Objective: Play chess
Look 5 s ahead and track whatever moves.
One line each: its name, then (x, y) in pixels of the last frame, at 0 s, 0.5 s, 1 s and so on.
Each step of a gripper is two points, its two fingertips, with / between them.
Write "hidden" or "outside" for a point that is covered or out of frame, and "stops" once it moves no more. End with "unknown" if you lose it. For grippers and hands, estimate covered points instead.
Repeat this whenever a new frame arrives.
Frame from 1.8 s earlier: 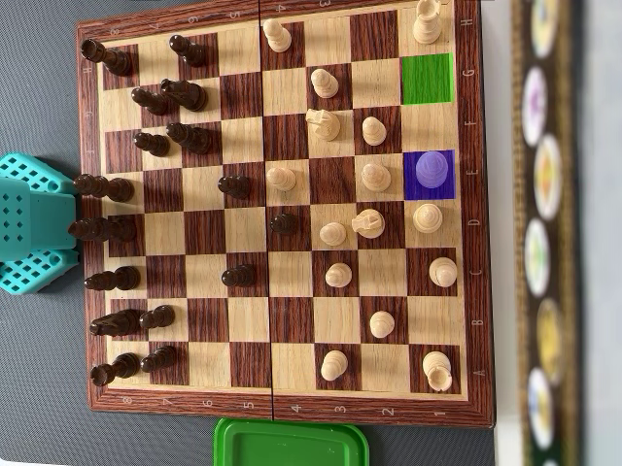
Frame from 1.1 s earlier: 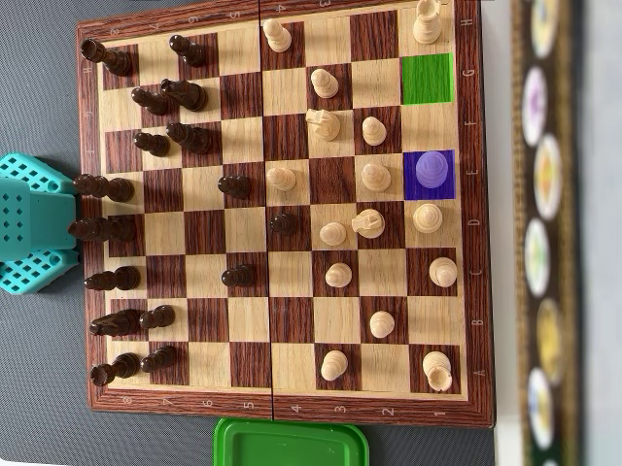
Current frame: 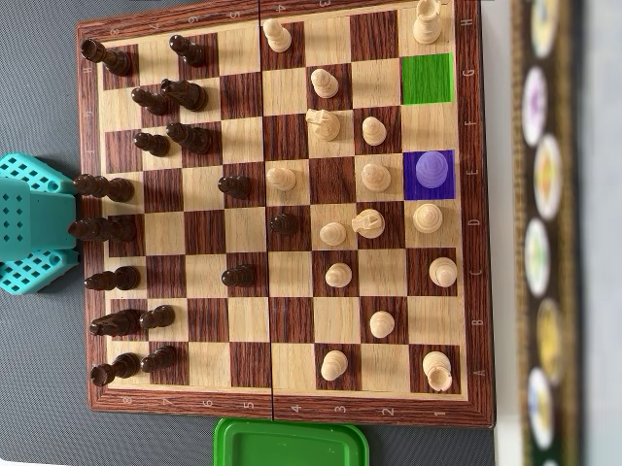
teal robot gripper: outside outside outside outside outside (128, 162)/(126, 154) (151, 179)/(143, 158) (202, 174)/(195, 150) (275, 155)/(268, 130) (363, 126)/(356, 102) (372, 143)/(362, 108)

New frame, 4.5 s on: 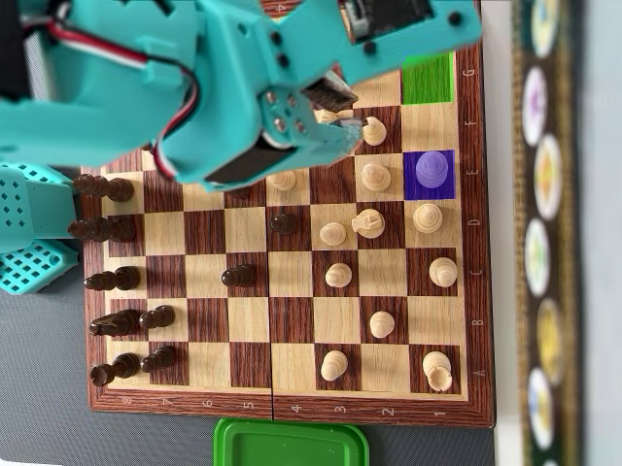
teal robot gripper: (363, 126)/(356, 102) (372, 143)/(362, 108) (382, 159)/(368, 114) (389, 168)/(375, 120) (399, 174)/(386, 128) (388, 175)/(374, 127) (409, 171)/(395, 123) (417, 177)/(404, 131) (429, 188)/(418, 141) (432, 192)/(421, 146) (432, 192)/(421, 146)

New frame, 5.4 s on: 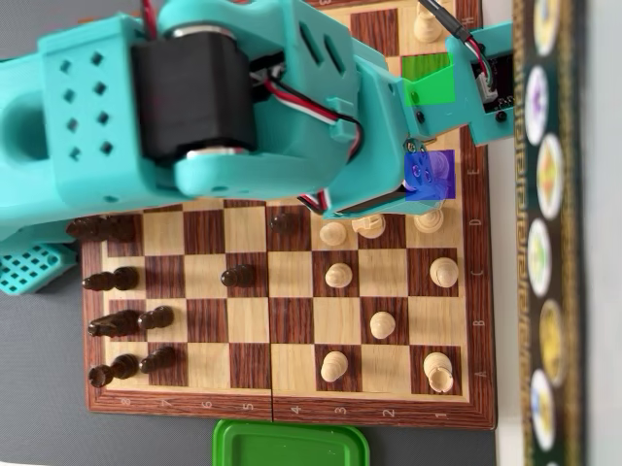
white chess king: (431, 169) (431, 169) (433, 167) (433, 163) (427, 158) (422, 108) (419, 81) (418, 62) (417, 54) stops
teal robot gripper: (440, 192)/(427, 145) (439, 195)/(428, 149) (446, 191)/(433, 148) (444, 176)/(433, 148) (436, 169)/(428, 145) (431, 121)/(421, 97) (429, 94)/(418, 70) (428, 74)/(416, 50) (428, 66)/(415, 43) stops

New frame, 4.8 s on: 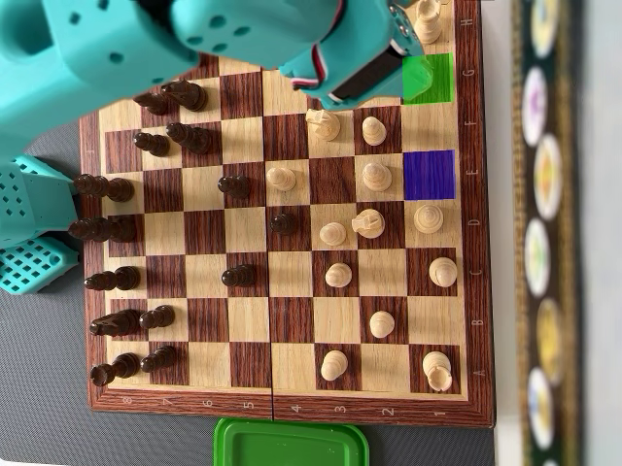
white chess king: (416, 54) (421, 53) (427, 52) (428, 56) (429, 59) stops
teal robot gripper: (429, 68)/(416, 45) (435, 67)/(422, 43) (442, 66)/(429, 42) (441, 68)/(428, 44) (440, 70)/(428, 46) (443, 86)/(426, 41) (448, 81)/(429, 33) (417, 84)/(398, 36) (397, 76)/(379, 31) (387, 50)/(368, 14) (379, 24)/(360, 0)

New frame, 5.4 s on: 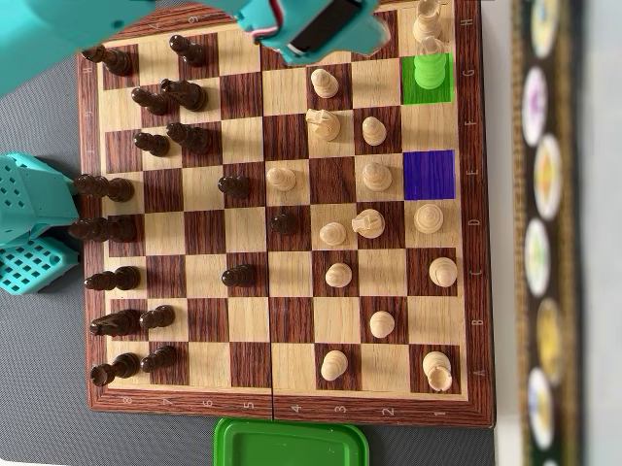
teal robot gripper: (387, 33)/(367, 0) (400, 37)/(380, 0) (408, 41)/(388, 0) (415, 40)/(396, 0) (429, 39)/(409, 0) (435, 33)/(415, 0) (436, 32)/(416, 0) (444, 27)/(424, 0) (454, 19)/(432, 0) (452, 17)/(432, 0) (447, 11)/(432, 0)

